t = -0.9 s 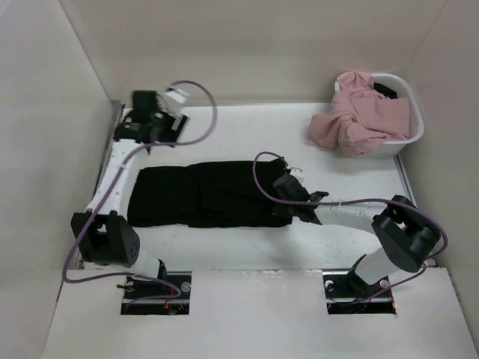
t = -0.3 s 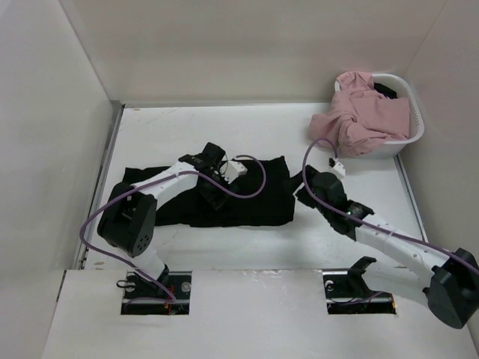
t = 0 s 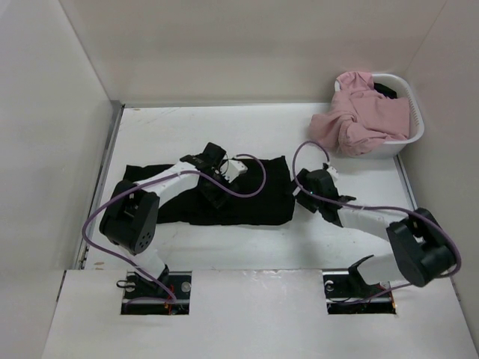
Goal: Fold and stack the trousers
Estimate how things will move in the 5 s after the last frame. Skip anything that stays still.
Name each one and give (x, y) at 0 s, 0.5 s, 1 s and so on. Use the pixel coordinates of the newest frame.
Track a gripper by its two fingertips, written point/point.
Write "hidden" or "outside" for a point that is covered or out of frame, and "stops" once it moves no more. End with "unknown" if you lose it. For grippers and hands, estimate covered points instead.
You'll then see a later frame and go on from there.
black trousers: (211, 193) (236, 187) (241, 184) (223, 183) (211, 183) (210, 185) (208, 190) (237, 187) stops
robot's left gripper: (213, 194)/(222, 206) (210, 184)/(222, 196) (184, 172)/(198, 179) (175, 179)/(179, 181) (169, 173)/(175, 174) (150, 163)/(166, 164) (169, 202)/(183, 208) (187, 191)/(200, 200) (173, 175)/(191, 184) (137, 154)/(159, 156) (86, 180)/(110, 171)
robot's right gripper: (284, 189)/(299, 200) (292, 189)/(293, 189) (295, 154)/(297, 154) (215, 165)/(216, 164) (170, 163)/(187, 163) (224, 167)/(244, 169) (243, 207)/(245, 208) (281, 197)/(281, 197) (301, 185)/(319, 197) (333, 166)/(357, 177) (353, 165)/(376, 179)

